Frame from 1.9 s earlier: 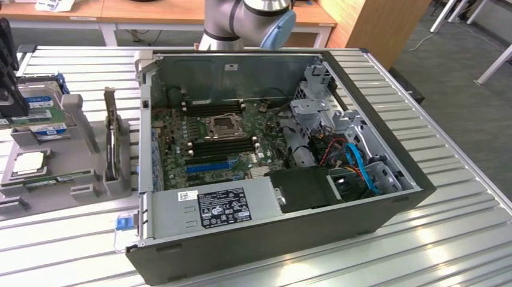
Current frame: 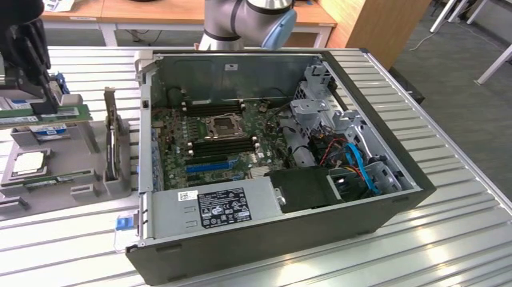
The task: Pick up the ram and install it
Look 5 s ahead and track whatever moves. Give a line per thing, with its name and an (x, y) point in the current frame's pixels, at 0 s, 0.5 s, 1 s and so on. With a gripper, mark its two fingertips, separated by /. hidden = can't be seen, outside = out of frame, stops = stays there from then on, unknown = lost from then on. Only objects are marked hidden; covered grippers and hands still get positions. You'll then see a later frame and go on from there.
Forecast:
green RAM stick: (26, 118) (32, 117) (39, 117) (43, 116) (47, 116) (51, 116) (57, 115) (68, 115) (79, 114) (91, 113) (105, 112)
gripper: (51, 109)/(51, 110) (58, 109)/(58, 109) (64, 108)/(64, 109) (66, 108)/(65, 109) (67, 108)/(67, 109) (73, 108)/(73, 108) (81, 107)/(81, 108) (89, 107)/(89, 107) (101, 106)/(101, 107) (114, 106)/(114, 106) (127, 105)/(127, 105)

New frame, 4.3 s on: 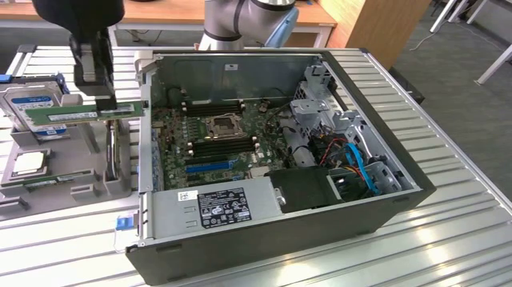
green RAM stick: (86, 113) (100, 112) (114, 112) (128, 111) (143, 110) (157, 109) (172, 109) (182, 108) (190, 108) (194, 107) (197, 107)
gripper: (109, 106)/(109, 106) (122, 105)/(122, 106) (135, 104)/(135, 105) (149, 104)/(149, 104) (163, 103)/(163, 104) (176, 102)/(176, 103) (190, 102)/(190, 102) (201, 101)/(201, 102) (208, 101)/(208, 101) (216, 100)/(216, 101) (220, 100)/(220, 101)

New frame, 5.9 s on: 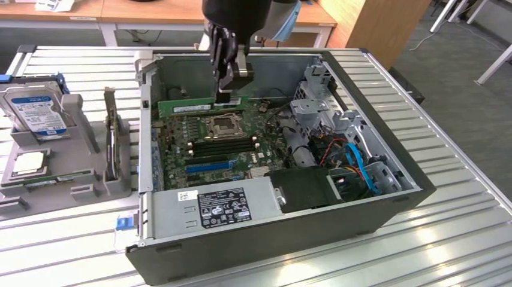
green RAM stick: (203, 107) (207, 106) (211, 106) (214, 105) (217, 104) (220, 104) (223, 103) (222, 100) (221, 96) (220, 92) (219, 88)
gripper: (220, 100)/(221, 100) (221, 100)/(221, 100) (228, 99)/(228, 100) (236, 99)/(236, 100) (241, 99)/(241, 100) (241, 99)/(241, 99) (240, 97)/(240, 98) (238, 93)/(239, 94) (237, 89)/(237, 90) (236, 86)/(236, 86) (234, 82)/(235, 82)

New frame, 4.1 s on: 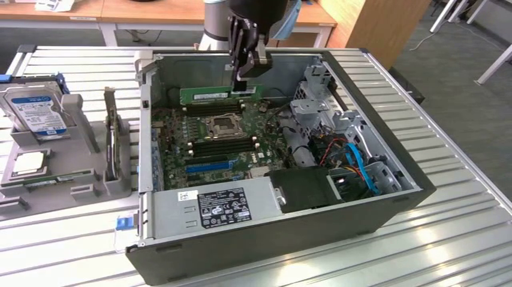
green RAM stick: (221, 95) (220, 91) (219, 87) (218, 84) (217, 83) (217, 84) (216, 88) (216, 92) (216, 96) (215, 100) (215, 102)
gripper: (237, 89)/(237, 89) (235, 85)/(236, 85) (234, 81)/(234, 82) (233, 78)/(233, 79) (233, 77)/(233, 77) (233, 78)/(233, 78) (232, 82)/(232, 82) (232, 86)/(232, 86) (231, 90)/(232, 91) (231, 94)/(231, 95) (231, 98)/(231, 98)

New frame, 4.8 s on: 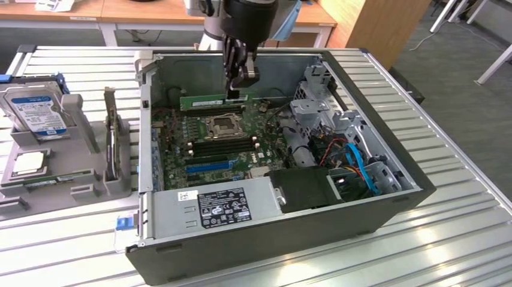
green RAM stick: (215, 102) (215, 103) (218, 103) (222, 103) (224, 103) (225, 103) (224, 103) (224, 105) (224, 108) stops
gripper: (231, 96)/(231, 97) (231, 98)/(231, 98) (232, 98)/(232, 98) (237, 97)/(237, 98) (238, 97)/(239, 98) (238, 97)/(239, 98) (238, 97)/(239, 98) (238, 100)/(238, 100) (238, 103)/(238, 104) stops

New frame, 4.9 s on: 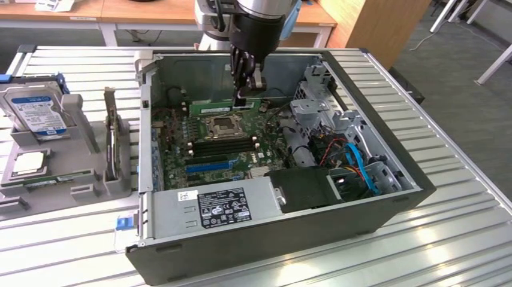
green RAM stick: (224, 109) (224, 110) (224, 111) (224, 115) (224, 119) (224, 122) (225, 125) (225, 128) (225, 130) stops
gripper: (238, 104)/(238, 104) (238, 104)/(238, 104) (238, 105)/(238, 106) (238, 109)/(238, 109) (238, 112)/(238, 113) (238, 116)/(238, 116) (238, 119)/(238, 119) (238, 122)/(238, 122) (238, 124)/(238, 125) stops

